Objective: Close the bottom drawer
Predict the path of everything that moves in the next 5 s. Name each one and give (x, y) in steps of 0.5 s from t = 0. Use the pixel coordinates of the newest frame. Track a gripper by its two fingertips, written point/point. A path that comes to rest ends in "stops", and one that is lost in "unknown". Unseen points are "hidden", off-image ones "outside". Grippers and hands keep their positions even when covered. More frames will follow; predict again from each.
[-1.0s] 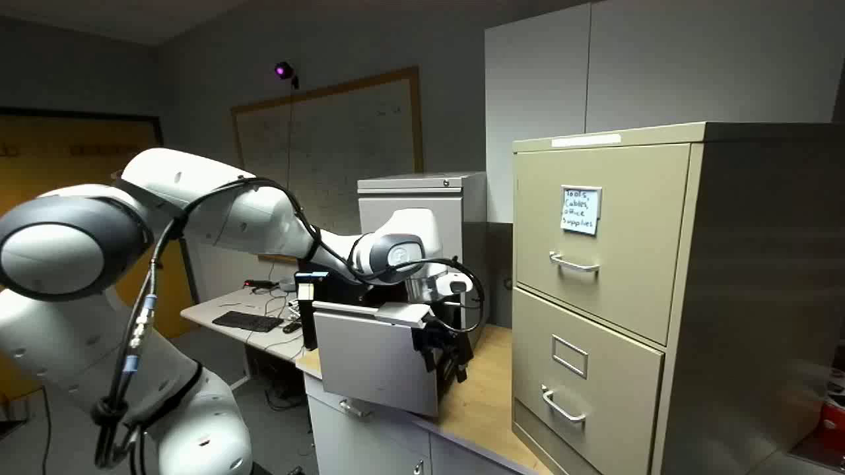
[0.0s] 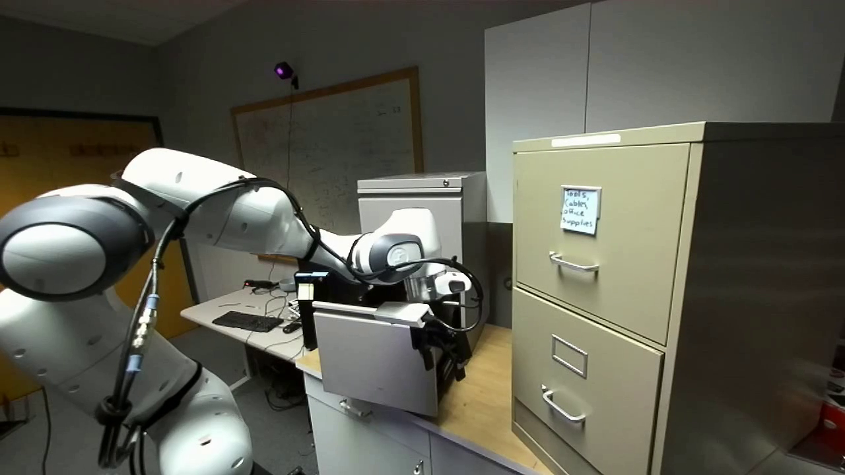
gray filing cabinet drawer: (387, 346) (387, 346) (387, 346) (388, 345) (390, 344) (394, 339) (395, 338) (395, 338) (395, 338) (396, 337) (399, 333)
gripper: (461, 380)/(432, 371) (442, 368)/(421, 362) (425, 353)/(420, 351) (426, 332)/(426, 332) (410, 325)/(410, 325) (413, 308)/(413, 308) (430, 273)/(430, 273) (448, 320)/(447, 319) (437, 347)/(436, 346) (411, 340)/(411, 340) (413, 331)/(413, 331)

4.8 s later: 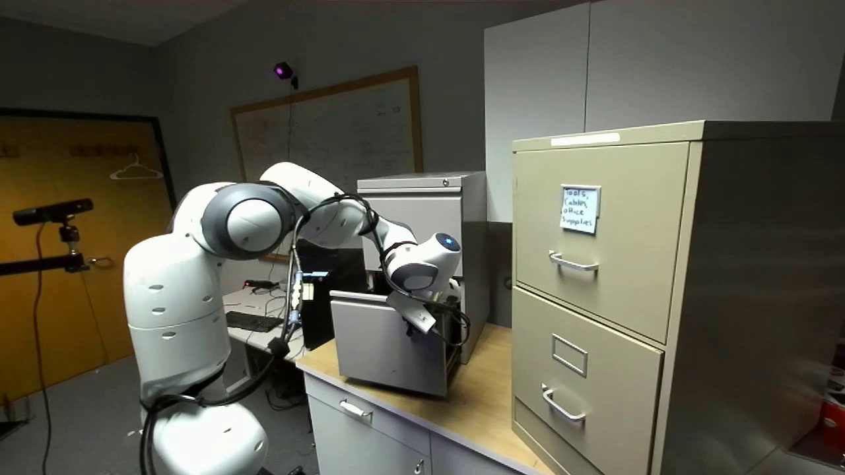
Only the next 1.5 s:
gray filing cabinet drawer: (397, 335) (402, 329) (408, 324) (415, 319)
gripper: (410, 335)/(410, 335) (418, 321)/(418, 321) (431, 304)/(431, 304) (438, 297)/(438, 297)

